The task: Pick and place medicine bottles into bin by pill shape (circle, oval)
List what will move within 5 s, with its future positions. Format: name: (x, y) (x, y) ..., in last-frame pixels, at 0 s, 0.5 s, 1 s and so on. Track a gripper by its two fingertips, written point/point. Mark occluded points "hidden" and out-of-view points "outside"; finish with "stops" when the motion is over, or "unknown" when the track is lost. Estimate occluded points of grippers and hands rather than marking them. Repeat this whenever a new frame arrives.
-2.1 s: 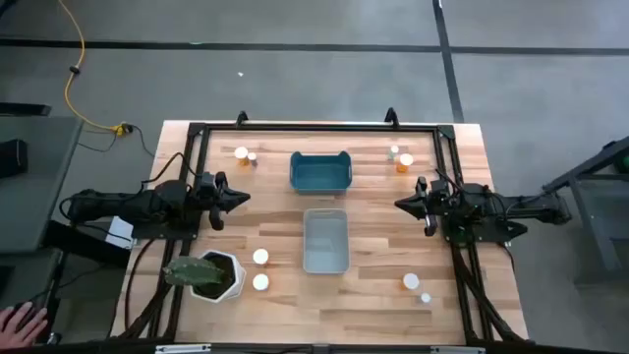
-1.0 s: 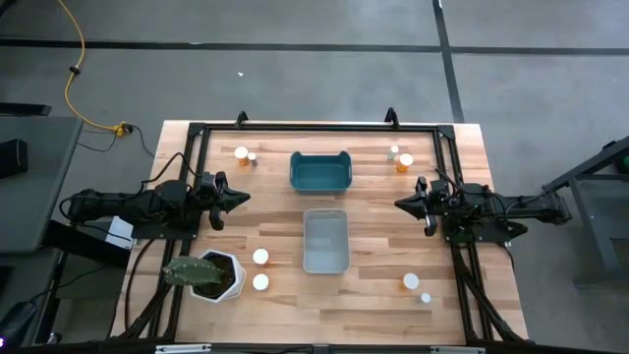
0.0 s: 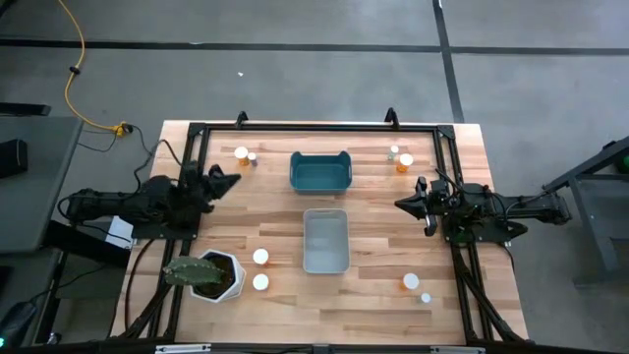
orange pill bottle with white cap: (242, 156) (242, 156) (242, 156) (242, 156) (242, 156) (242, 156) (242, 156) hidden hidden (288, 139) (305, 168)
robot's left gripper: (240, 175)/(240, 176) (260, 163)/(268, 174) (239, 151)/(252, 164) (230, 146)/(238, 161) (236, 146)/(245, 161) (238, 149)/(246, 164) (238, 151)/(245, 162) (234, 149)/(239, 158) (243, 121)/(251, 129) (294, 149)/(296, 158) (299, 161)/(301, 170)

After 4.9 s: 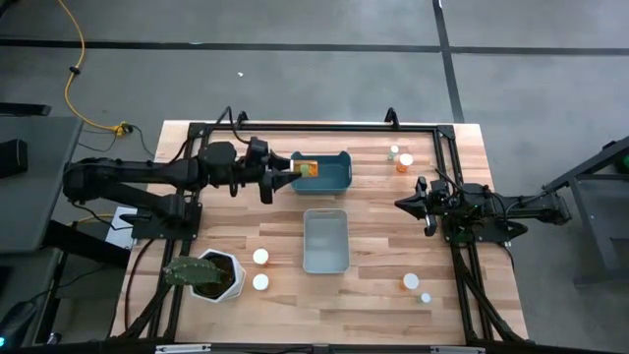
robot's left gripper: (299, 163)/(301, 172) (303, 155)/(308, 164) (304, 160)/(305, 171) (303, 160)/(303, 171) (301, 159)/(301, 172) (304, 152)/(306, 169) (309, 119)/(317, 134) (274, 157)/(278, 172) (260, 150)/(264, 166) stops
robot's right gripper: (395, 204)/(395, 204) (395, 204)/(395, 204) (395, 204)/(395, 204) (395, 204)/(395, 204) (395, 204)/(395, 204) (395, 204)/(395, 204) (395, 204)/(395, 204) (398, 193)/(398, 193) (416, 156)/(416, 156) (392, 155)/(399, 149) (402, 150)/(415, 150)

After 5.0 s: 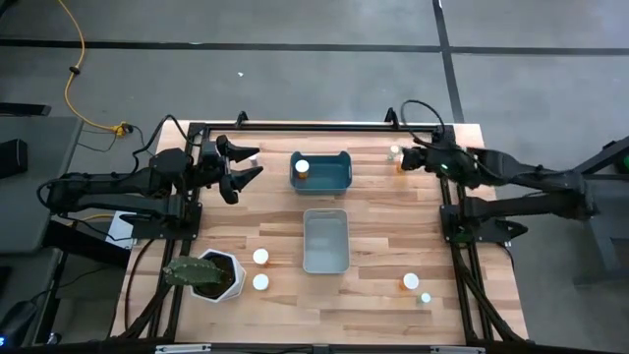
orange pill bottle with white cap: (404, 163) (404, 163) (404, 165) (404, 168) hidden hidden hidden hidden hidden (408, 158) (354, 154)
robot's right gripper: (402, 150)/(415, 150) (399, 158)/(413, 155) (398, 159)/(412, 155) (398, 161)/(411, 156) (400, 173)/(408, 163) (403, 176)/(401, 162) (402, 178)/(397, 165) (402, 181)/(396, 169) (401, 179)/(396, 168) (396, 176)/(395, 166) (345, 158)/(348, 149)

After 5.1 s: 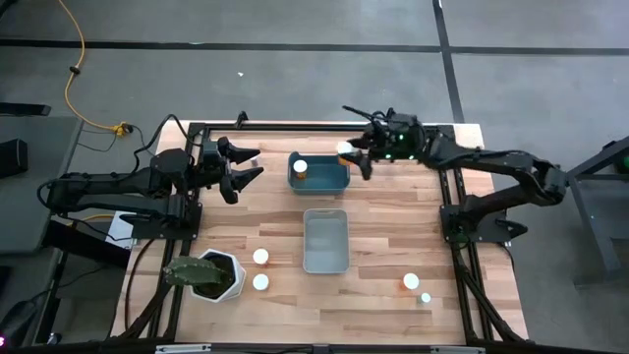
orange pill bottle with white cap: (345, 153) (323, 166) (322, 170) (324, 174) stops
robot's right gripper: (339, 154)/(343, 145) (316, 167)/(321, 160) (316, 173)/(322, 166) (318, 177)/(325, 168) (317, 176)/(325, 166) (334, 140)/(341, 128) (357, 146)/(361, 129) (350, 171)/(355, 156) (392, 235)/(402, 223) (403, 277)/(417, 269) (406, 285)/(421, 279)

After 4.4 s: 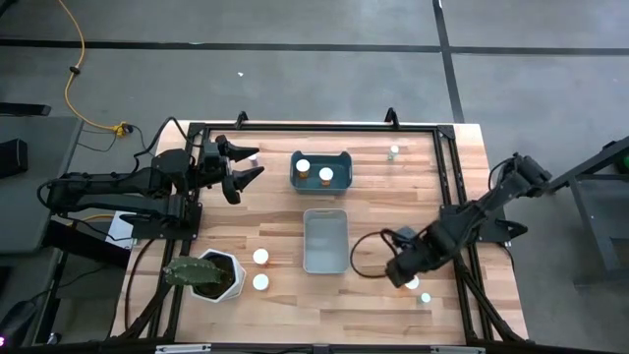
orange pill bottle with white cap: (409, 282) hidden hidden hidden hidden hidden (336, 172) (337, 160) (340, 157) hidden hidden
robot's right gripper: (404, 274)/(418, 266) (406, 285)/(422, 279) (403, 284)/(419, 279) (403, 284)/(418, 279) (406, 284)/(418, 279) (378, 246)/(386, 241) (341, 176)/(345, 168) (341, 168)/(345, 159) (343, 158)/(347, 148) (342, 170)/(344, 161) (340, 174)/(343, 163)

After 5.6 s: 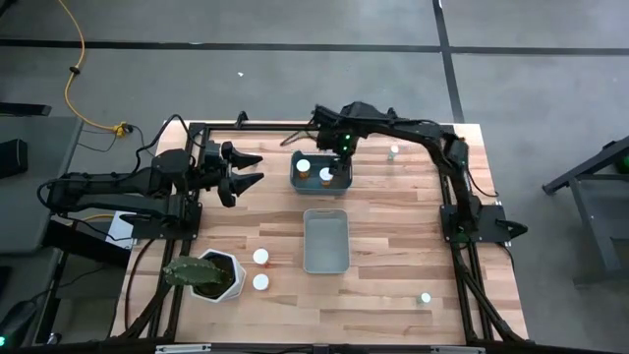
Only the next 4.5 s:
robot's left gripper: (263, 159)/(264, 174) (263, 159)/(264, 176) (263, 158)/(265, 177) (268, 164)/(270, 183) (274, 211)/(266, 230) (272, 241)/(258, 256) (267, 244)/(259, 262) stops
robot's right gripper: (336, 171)/(340, 156) (327, 178)/(332, 164) (330, 199)/(330, 181) stops

